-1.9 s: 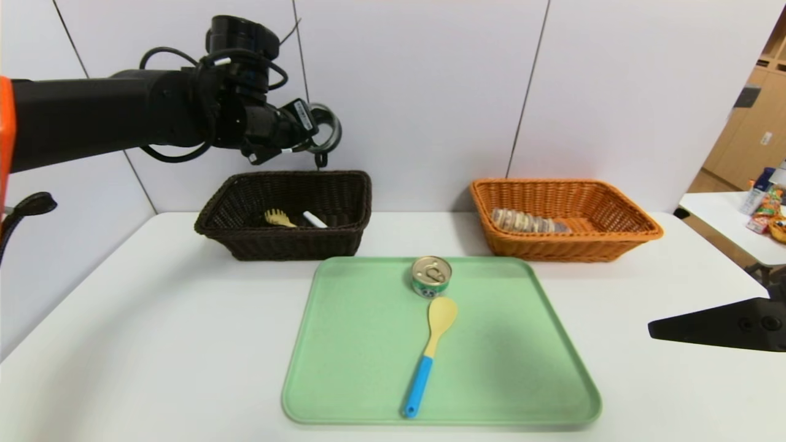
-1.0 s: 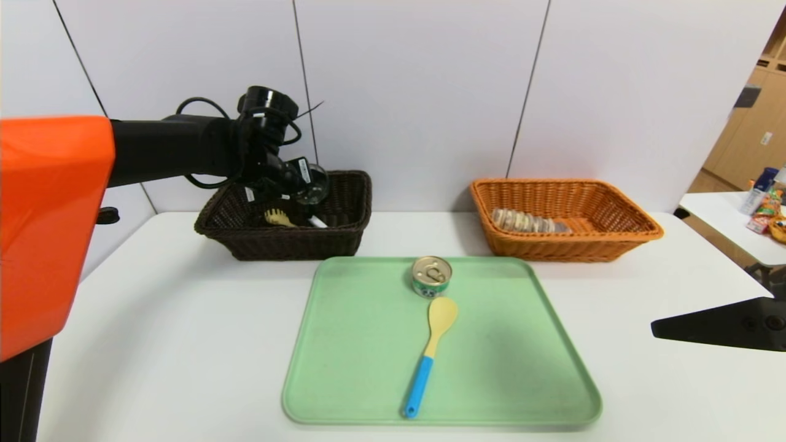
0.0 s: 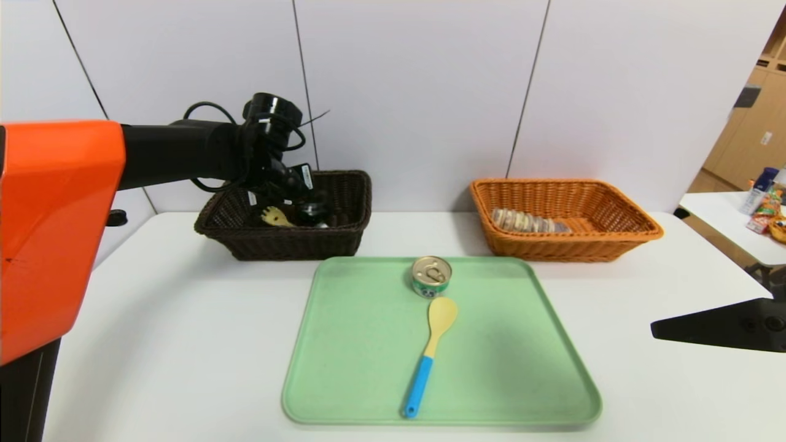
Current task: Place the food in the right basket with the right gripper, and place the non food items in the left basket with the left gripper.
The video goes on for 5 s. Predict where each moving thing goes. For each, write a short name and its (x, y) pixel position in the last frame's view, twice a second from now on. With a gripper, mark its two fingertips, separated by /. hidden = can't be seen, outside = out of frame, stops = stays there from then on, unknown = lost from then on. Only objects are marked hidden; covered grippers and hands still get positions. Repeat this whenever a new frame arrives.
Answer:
yellow spoon with blue handle: (430, 350) (430, 350) (430, 350) (430, 350) (430, 350) (430, 350) (430, 350) (430, 350) (433, 350) (447, 349) (460, 348)
robot's left gripper: (287, 196)/(301, 192) (272, 182)/(307, 172) (260, 184)/(318, 170) (315, 262)/(390, 275) (366, 319)/(439, 361) (398, 328)/(462, 369) (397, 334)/(458, 371) (403, 337)/(456, 370) (424, 355)/(431, 359) (434, 353)/(436, 354) (464, 346)/(467, 348)
robot's right gripper: (677, 338)/(746, 338) (678, 338)/(747, 338) (681, 338)/(750, 338) (683, 354)/(753, 351) (680, 359)/(750, 356) (678, 370)/(749, 365) (679, 379)/(750, 373) (683, 392)/(753, 383) (689, 393)/(757, 381) (689, 395)/(756, 382) (689, 400)/(756, 386)

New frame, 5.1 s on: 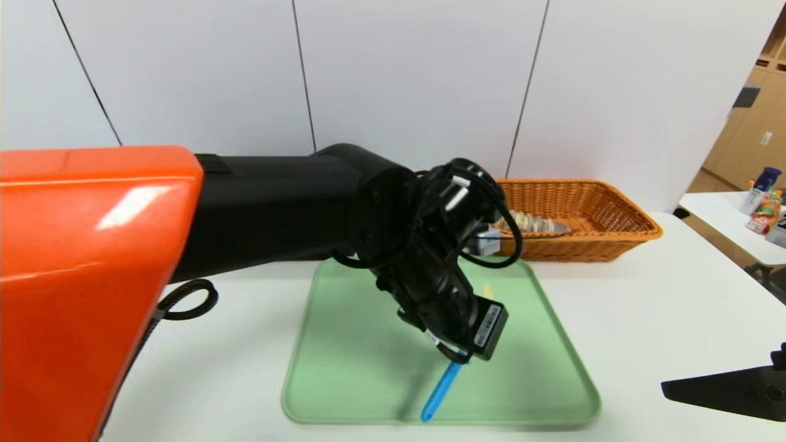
yellow spoon with blue handle: (462, 347) (441, 138) (303, 122) (286, 172) (295, 189) (305, 206) stops
robot's left gripper: (475, 343)/(478, 344) (439, 113)/(441, 110) (301, 119)/(302, 118) (286, 167)/(287, 165) (280, 185)/(295, 168) (252, 151)/(279, 118) (161, 192)/(213, 157) (49, 282)/(119, 248) (2, 319)/(80, 298) (9, 334)/(88, 315) (10, 345)/(89, 327)
robot's right gripper: (689, 401)/(756, 386) (689, 409)/(757, 394) (691, 417)/(758, 400) (697, 419)/(763, 401) (706, 425)/(770, 405) (682, 325)/(743, 325) (568, 256)/(625, 264) (472, 287)/(528, 273) (443, 284)/(496, 268) (436, 309)/(487, 287) (422, 304)/(471, 283)

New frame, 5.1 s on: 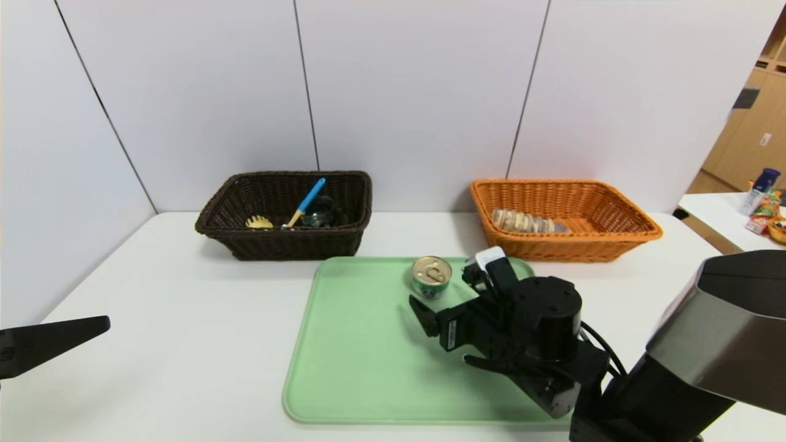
small green food can: (431, 276) (431, 276) (431, 276) (431, 276) (431, 276) (447, 246) (540, 117) (618, 142) (601, 180) (587, 202) (577, 207)
robot's left gripper: (10, 345)/(88, 328) (9, 348)/(87, 331) (5, 351)/(83, 334) (5, 352)/(83, 335) (4, 352)/(82, 335) (4, 351)/(82, 335) (4, 355)/(82, 339) (5, 363)/(83, 347) (5, 369)/(82, 354) (4, 373)/(80, 359) (0, 373)/(76, 359)
robot's right gripper: (418, 301)/(468, 281) (415, 289)/(463, 272) (409, 281)/(455, 266) (410, 276)/(449, 263) (416, 277)/(443, 268) (423, 250)/(452, 241) (516, 115)/(549, 115) (613, 141)/(644, 144) (593, 181)/(622, 183) (580, 201)/(607, 204) (569, 201)/(604, 203)

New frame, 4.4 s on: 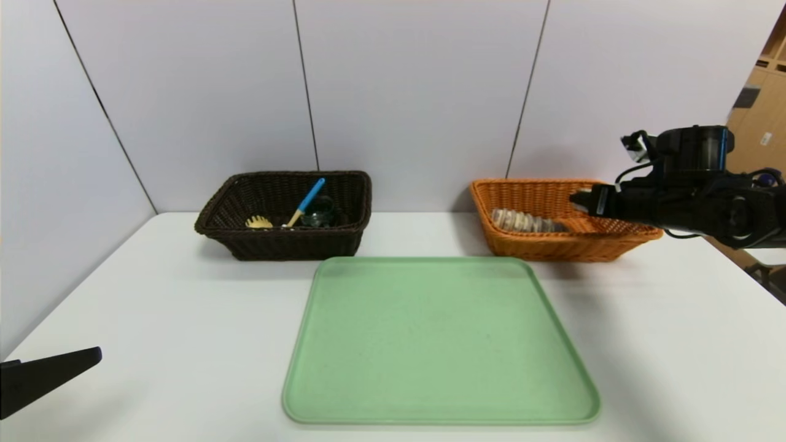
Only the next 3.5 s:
small green food can: (589, 201) (579, 206) (569, 211) (560, 215) stops
robot's left gripper: (4, 373)/(80, 360) (1, 373)/(77, 360) outside/(70, 351) outside/(18, 282) outside outside outside outside
robot's right gripper: (581, 199)/(608, 202) (571, 200)/(604, 203) (572, 188)/(615, 191) (646, 145)/(710, 152) outside stops

